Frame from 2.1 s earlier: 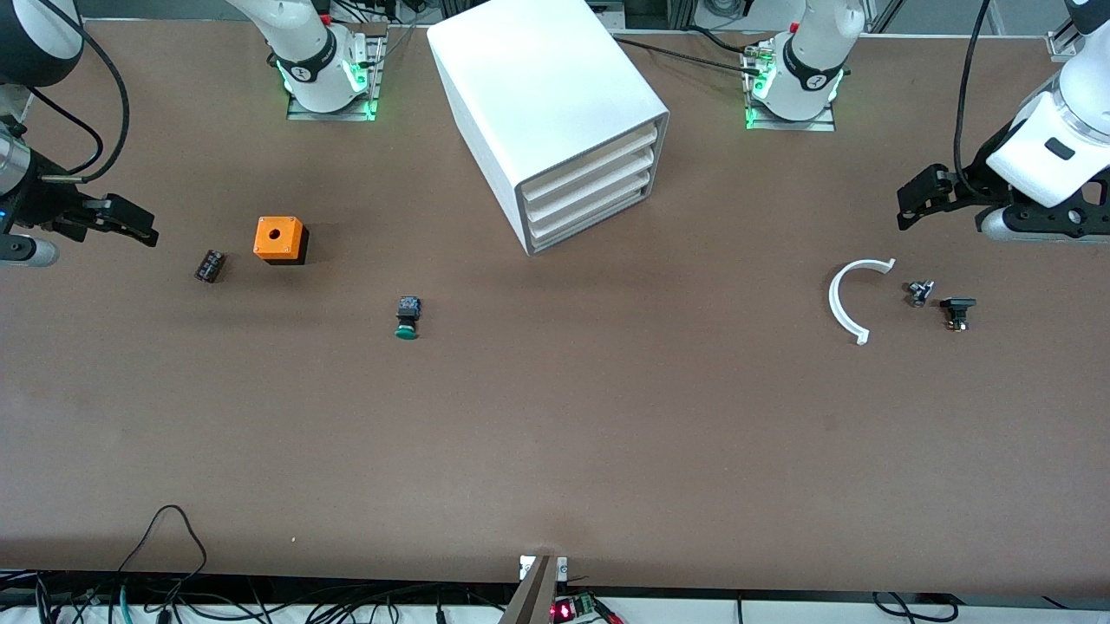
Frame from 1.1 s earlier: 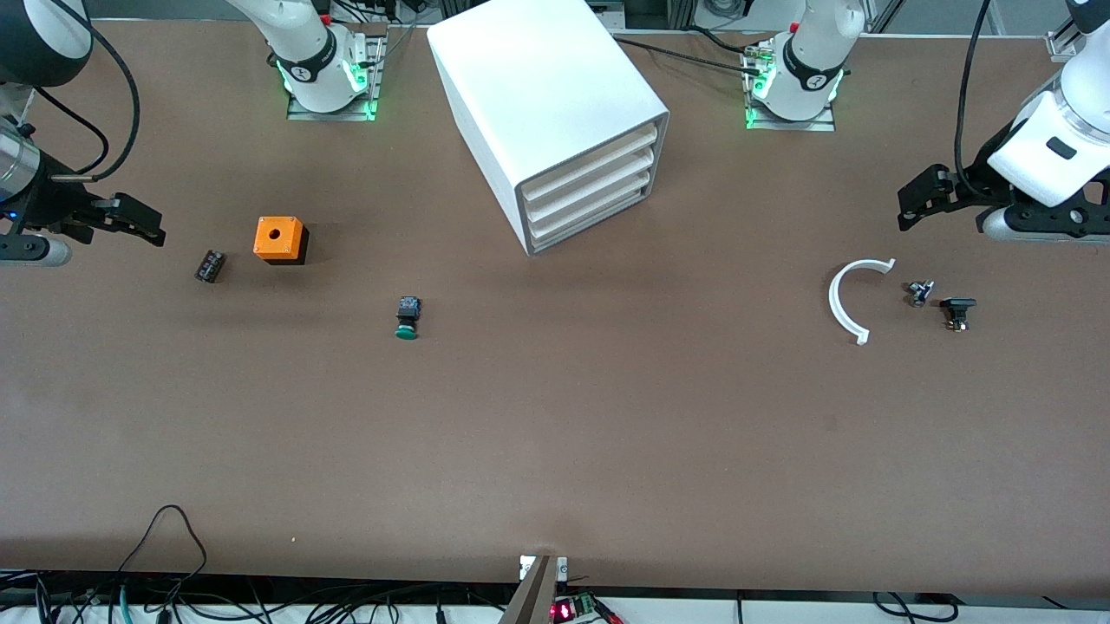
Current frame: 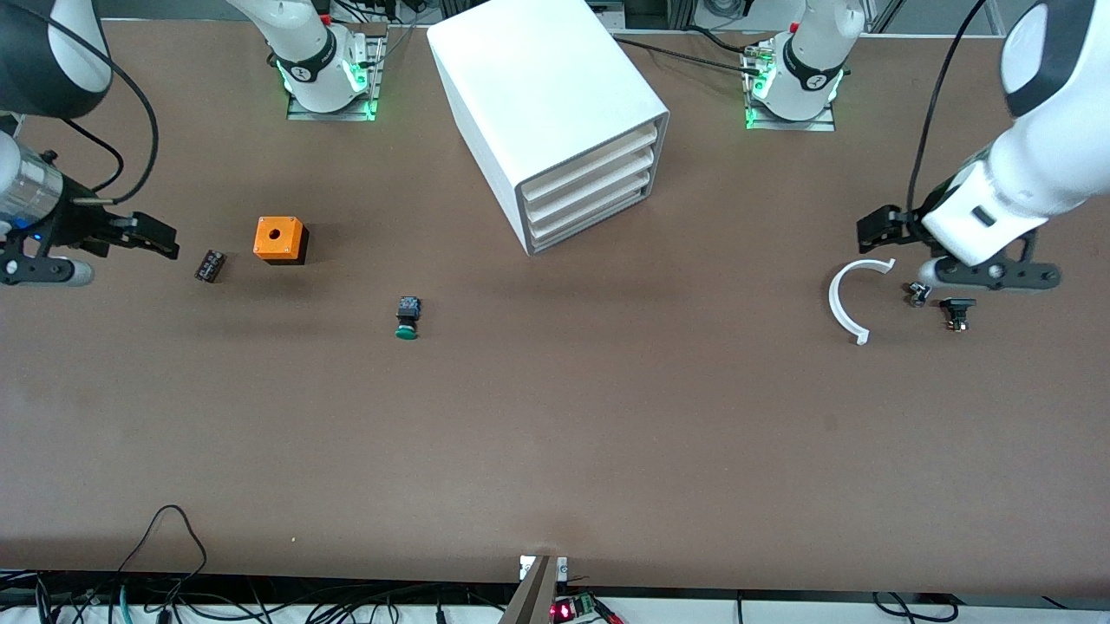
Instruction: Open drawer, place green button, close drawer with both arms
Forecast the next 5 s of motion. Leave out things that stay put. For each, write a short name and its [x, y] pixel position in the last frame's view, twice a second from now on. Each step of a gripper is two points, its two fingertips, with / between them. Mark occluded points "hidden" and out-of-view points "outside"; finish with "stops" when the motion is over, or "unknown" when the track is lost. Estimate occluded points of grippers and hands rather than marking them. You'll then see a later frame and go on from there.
green push button: [408, 317] [408, 317] [408, 317] [408, 317] [408, 317] [408, 317] [408, 317] [408, 317] [409, 320] [421, 334] [449, 352]
white drawer: [560, 175] [560, 175] [560, 175] [560, 175] [560, 175] [564, 178] [586, 202] [610, 237] stops
robot's left gripper: [862, 247]/[927, 251] [791, 256]/[843, 268] [684, 256]/[717, 262] [613, 224]/[637, 228] [601, 194]/[621, 201] [596, 186]/[610, 191] [624, 231]/[629, 233] [656, 277]/[664, 279] [719, 325]/[739, 327] [752, 329]/[777, 336] [868, 313]/[912, 335]
robot's right gripper: [110, 251]/[174, 254] [203, 291]/[261, 286] [294, 310]/[347, 306] [366, 317]/[414, 317] [367, 310]/[413, 317] [375, 312]/[419, 319] [387, 306]/[431, 313] [396, 308]/[423, 312] [401, 313]/[421, 315] [392, 332]/[414, 330] [428, 348]/[448, 333]

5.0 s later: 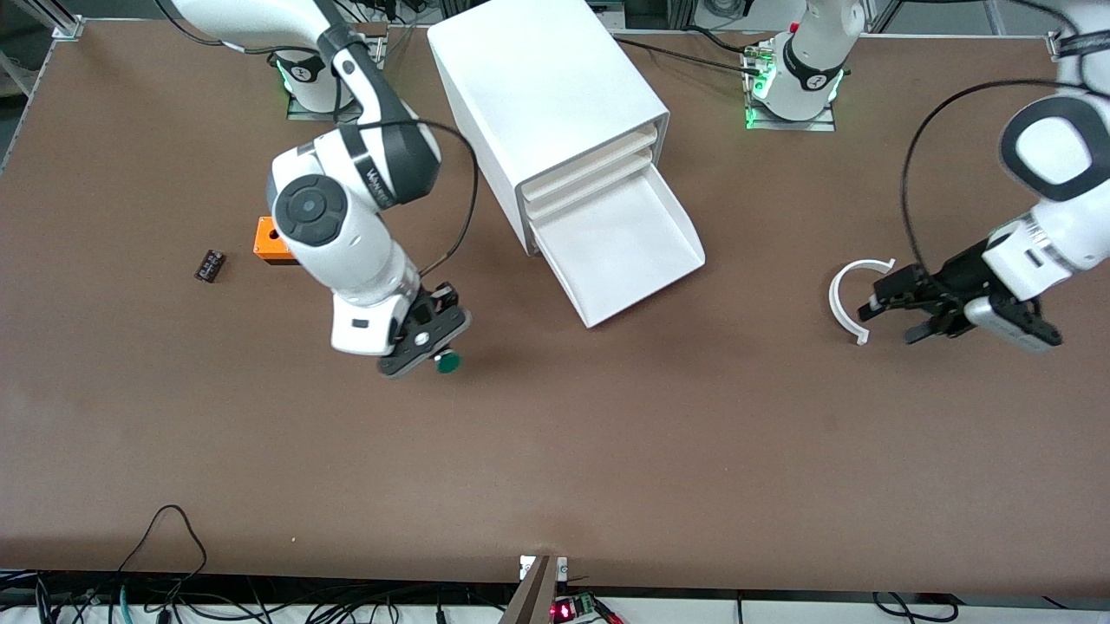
green push button: [442, 355] [549, 302] [603, 269] [613, 253] [617, 244] [617, 244] [617, 244] [617, 244] [617, 244] [617, 244] [609, 235]
robot's left gripper: [862, 318]/[904, 338] [933, 253]/[997, 265] [945, 240]/[1011, 247] [940, 241]/[1010, 246] [945, 256]/[1015, 255] [946, 260]/[1016, 259] [890, 296]/[955, 297] [778, 326]/[829, 318] [698, 337]/[739, 320] [659, 328]/[696, 309] [622, 302]/[659, 283]
robot's right gripper: [422, 349]/[442, 335] [548, 306]/[551, 284] [595, 282]/[588, 263] [609, 267]/[600, 250] [612, 259]/[603, 242] [628, 268]/[615, 226] [586, 303]/[588, 252] [424, 369]/[474, 328] [318, 335]/[382, 328] [142, 300]/[209, 318] [107, 287]/[170, 305]

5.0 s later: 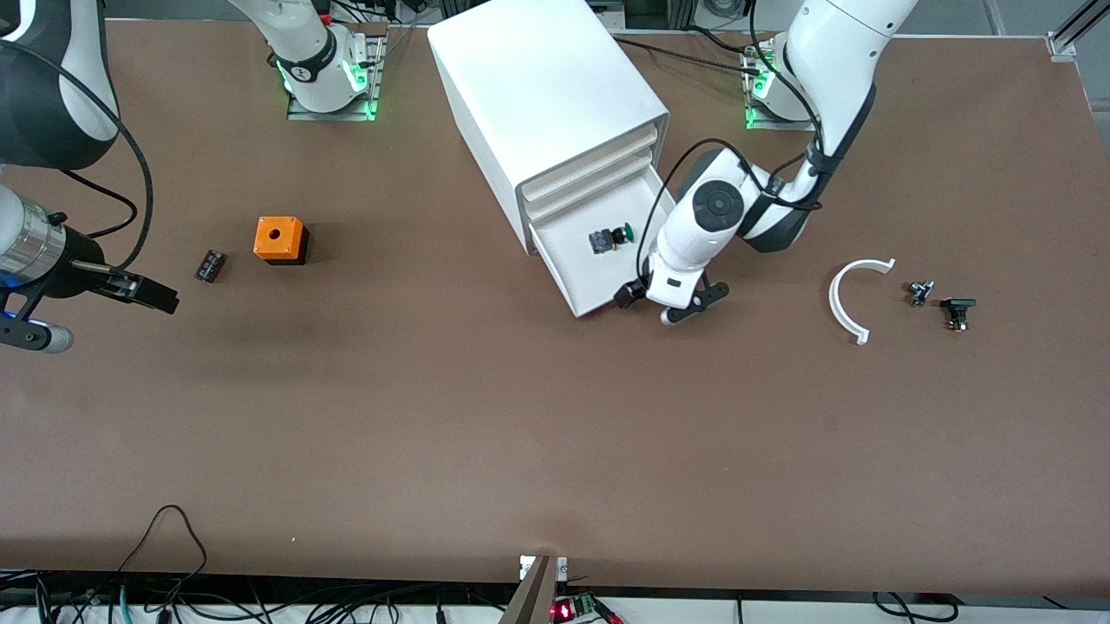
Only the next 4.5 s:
green push button: [610, 237] [587, 198] hidden hidden hidden hidden hidden hidden hidden hidden
white drawer: [604, 236] [578, 192] [561, 176] stops
robot's left gripper: [625, 304]/[661, 284] [594, 260]/[633, 246] [576, 227]/[617, 218] [585, 236]/[625, 225] [669, 290]/[709, 267] [801, 276]/[856, 254] [888, 244]/[956, 240] [901, 222]/[974, 223] [924, 225]/[996, 223] [918, 218]/[992, 221]
robot's right gripper: [108, 288]/[171, 306] [98, 264]/[163, 276] [85, 256]/[149, 263] [90, 237]/[154, 243] stops

